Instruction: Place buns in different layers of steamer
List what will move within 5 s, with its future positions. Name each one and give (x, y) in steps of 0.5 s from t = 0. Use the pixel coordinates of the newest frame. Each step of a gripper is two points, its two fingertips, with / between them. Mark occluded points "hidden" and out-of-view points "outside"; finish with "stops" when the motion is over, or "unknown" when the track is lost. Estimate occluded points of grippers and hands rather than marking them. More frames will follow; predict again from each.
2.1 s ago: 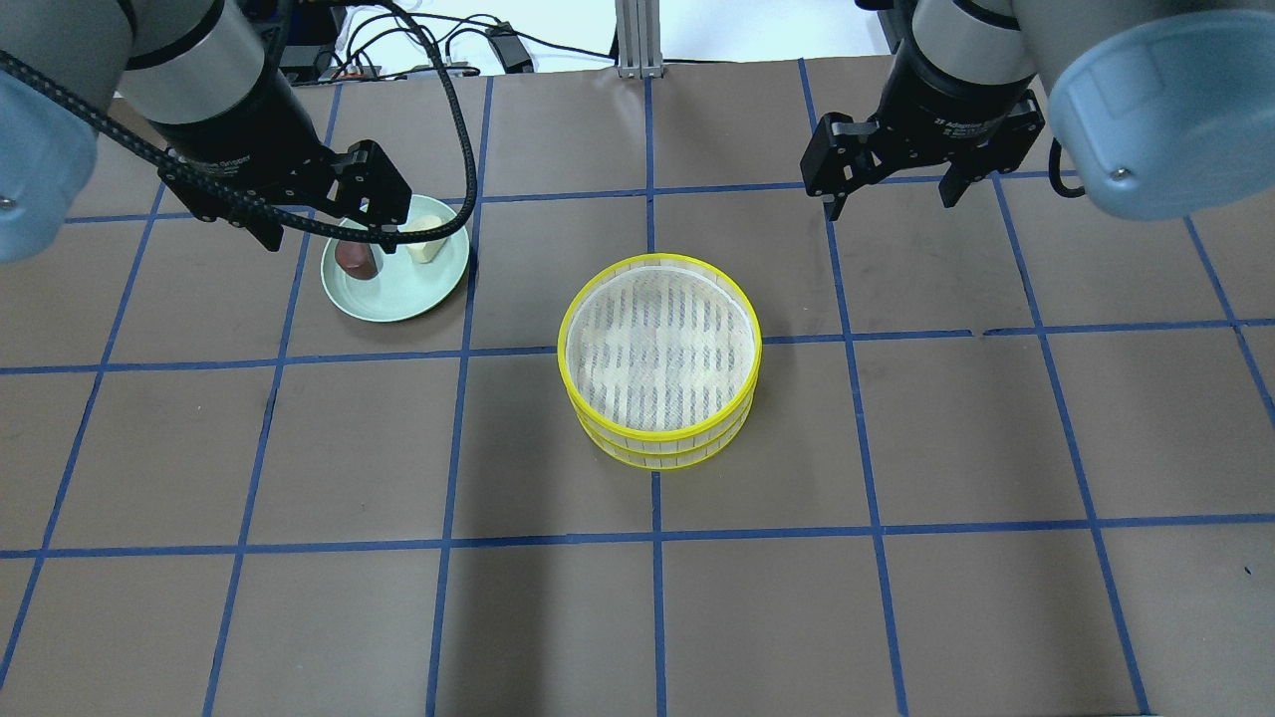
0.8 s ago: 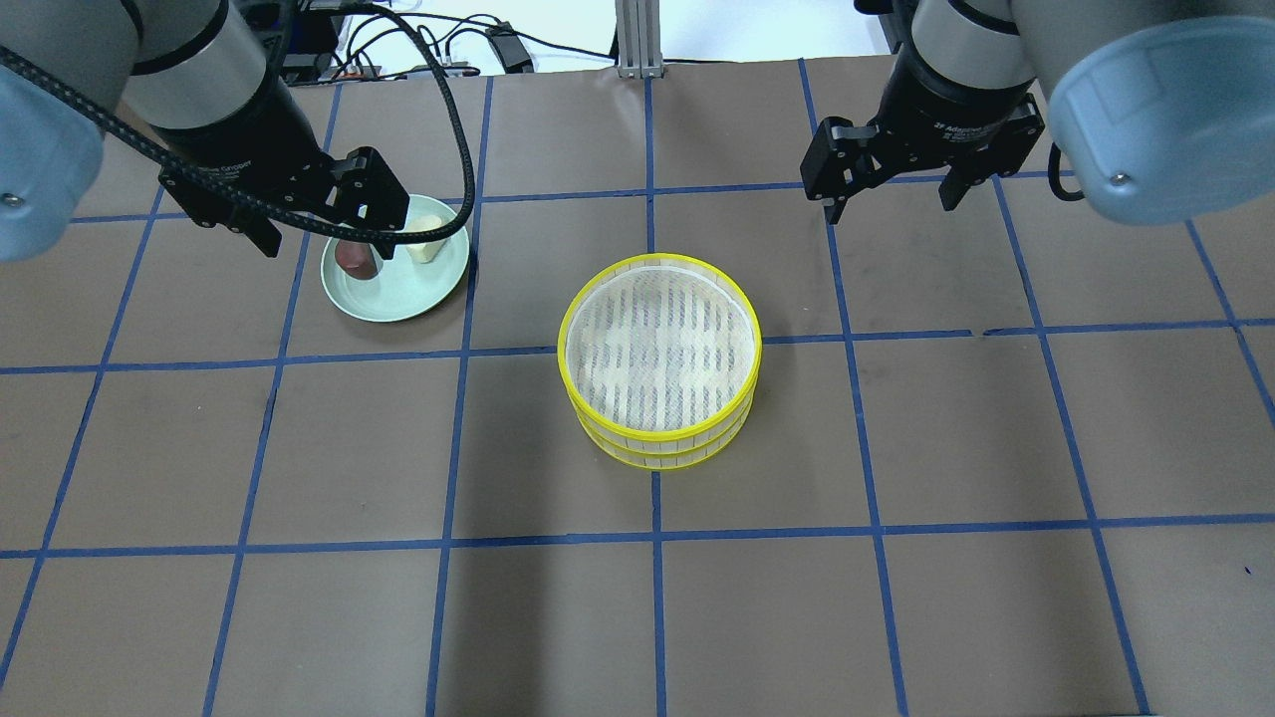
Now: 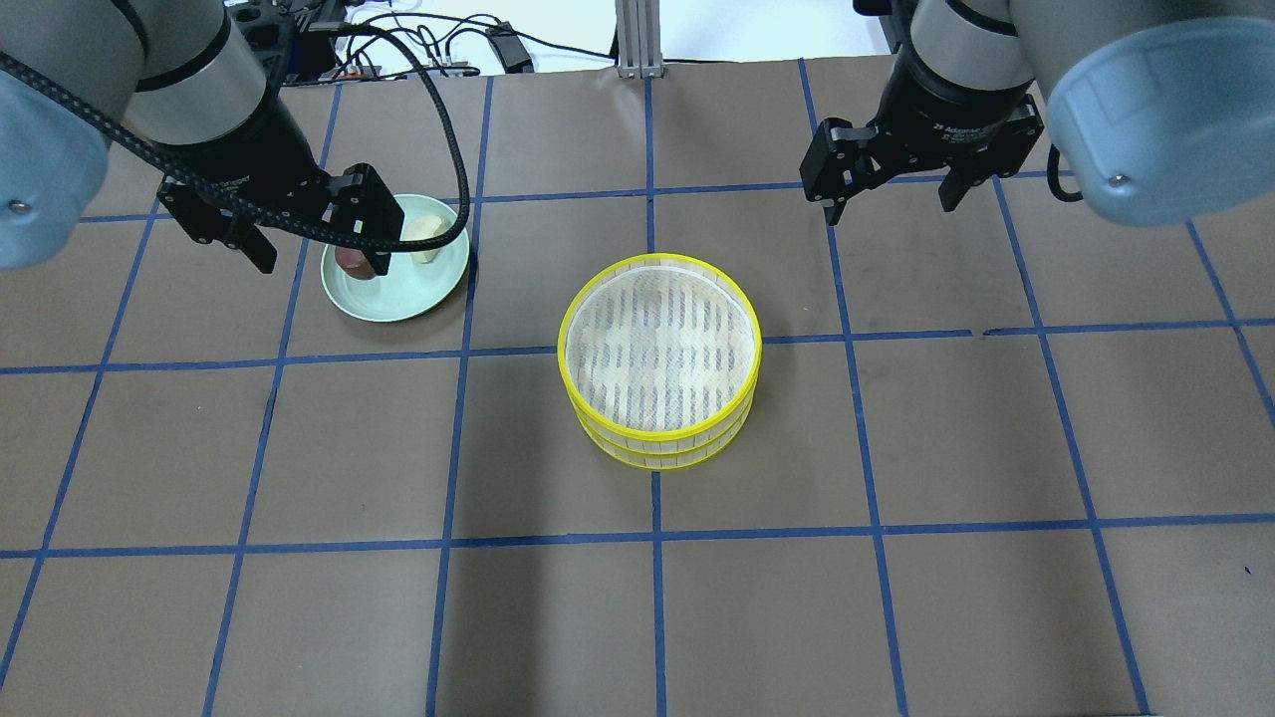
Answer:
white bun: (424, 239) (424, 239) (424, 239) (424, 239) (424, 239) (424, 239) (424, 239) (424, 239) (417, 231) (402, 213) (411, 201)
yellow-rimmed steamer tray: (659, 353) (659, 353) (659, 353) (659, 353) (659, 353) (659, 353) (659, 353) (659, 353) (654, 346) (645, 332) (706, 315)
yellow-rimmed steamer tray: (659, 378) (659, 378) (659, 378) (659, 378) (659, 378) (659, 378) (659, 378) (659, 378) (652, 371) (635, 354) (635, 354)
robot's left gripper: (274, 275)/(377, 274) (295, 263)/(388, 260) (344, 218)/(421, 224) (375, 205)/(440, 224) (387, 213)/(442, 236) (402, 228)/(453, 250) (404, 227)/(450, 248) (414, 234)/(439, 244) (414, 221)/(422, 225) (401, 201)/(407, 203) (405, 189)/(410, 190)
robot's right gripper: (834, 213)/(938, 202) (834, 213)/(939, 201) (834, 213)/(939, 201) (834, 213)/(938, 202) (813, 225)/(913, 217) (701, 275)/(788, 267) (686, 308)/(761, 296) (702, 314)/(761, 304) (717, 315)/(765, 308) (740, 312)/(747, 311) (808, 289)/(816, 288)

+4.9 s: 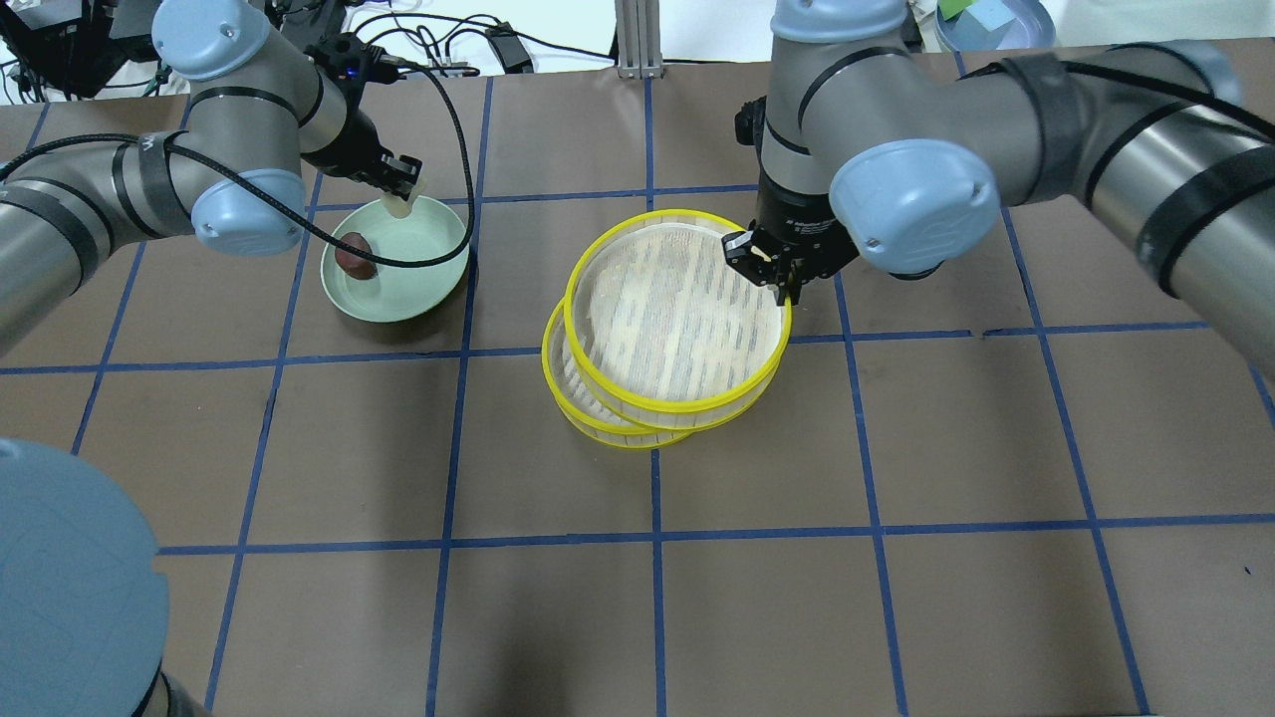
white bun: (398, 201) (459, 199) (506, 238) (552, 282) (600, 325) (676, 350) (669, 356) hidden hidden hidden hidden
yellow-rimmed steamer tray: (677, 319) (821, 303) (872, 303) (910, 306) (944, 309) (937, 311) (877, 307) (762, 293) (676, 294) (644, 303) (638, 317)
robot's left gripper: (400, 191)/(406, 192) (476, 190)/(482, 190) (598, 250)/(604, 249) (614, 319)/(648, 316) (586, 317)/(659, 311) (580, 314)/(654, 306) (485, 255)/(560, 247) (363, 214)/(439, 211) (314, 209)/(389, 202) (292, 216)/(366, 204) (284, 230)/(356, 214)
robot's right gripper: (784, 295)/(792, 294) (958, 261)/(966, 259) (1046, 258)/(1054, 256) (1048, 261)/(1055, 259) (1043, 264)/(1051, 262) (1034, 265)/(1042, 263) (982, 268)/(990, 266) (865, 265)/(873, 264) (764, 273)/(772, 273) (740, 294)/(747, 294) (736, 310)/(743, 309)

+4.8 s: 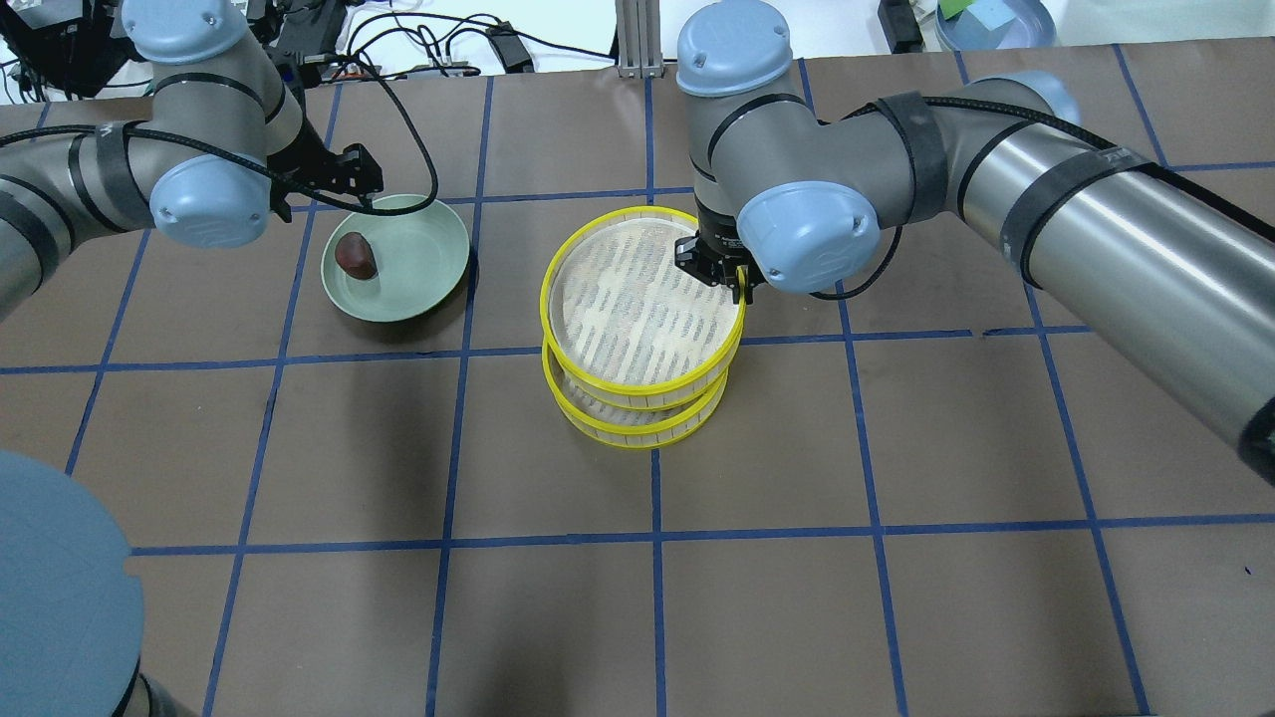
brown bun: (355, 255) (355, 255) (355, 255) (355, 255) (355, 255) (355, 255) (355, 255) (359, 255) (362, 252) (357, 225) (403, 188)
yellow-rimmed steamer tray: (641, 309) (634, 326) stops
robot's left gripper: (285, 223)/(357, 208) (283, 232)/(355, 216) (268, 229)/(341, 214) (276, 240)/(343, 211) (299, 236)/(360, 203) (322, 250)/(380, 218) (329, 260)/(384, 233) (334, 260)/(381, 240) (354, 255)/(366, 250) (348, 221)/(355, 218) (396, 177)/(402, 174)
robot's right gripper: (739, 304)/(747, 304) (730, 314)/(738, 314) (725, 319)/(732, 319) (718, 312)/(748, 310) (732, 261)/(828, 257) (798, 246)/(910, 251) (832, 222)/(946, 231) stops

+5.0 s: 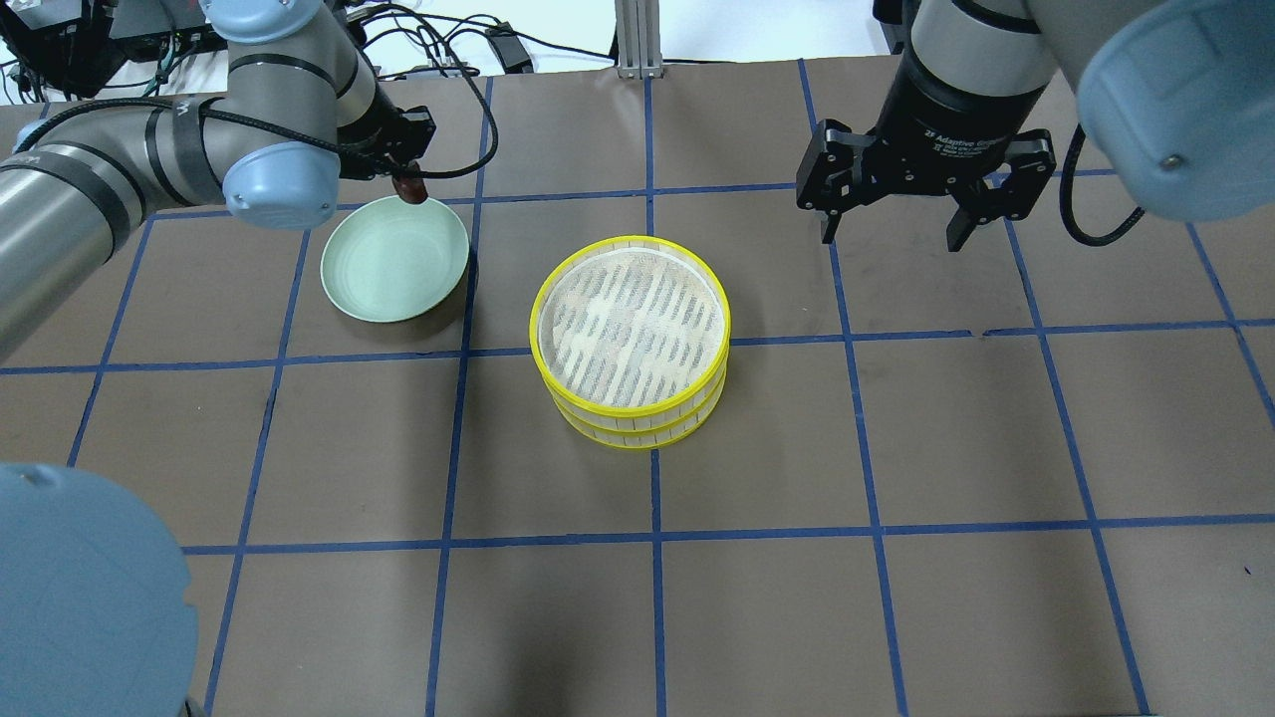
brown bun: (408, 185) (554, 210) (592, 264) (613, 310) (627, 306) (642, 302) (655, 299) stops
robot's left gripper: (405, 175)/(411, 173) (547, 198)/(553, 194) (615, 268)/(621, 263) (596, 293)/(648, 248) (563, 263)/(631, 217) (461, 213)/(540, 187) (320, 197)/(413, 186) (293, 229)/(395, 219) (298, 248)/(400, 238) (294, 253)/(395, 243) (300, 259)/(400, 249)

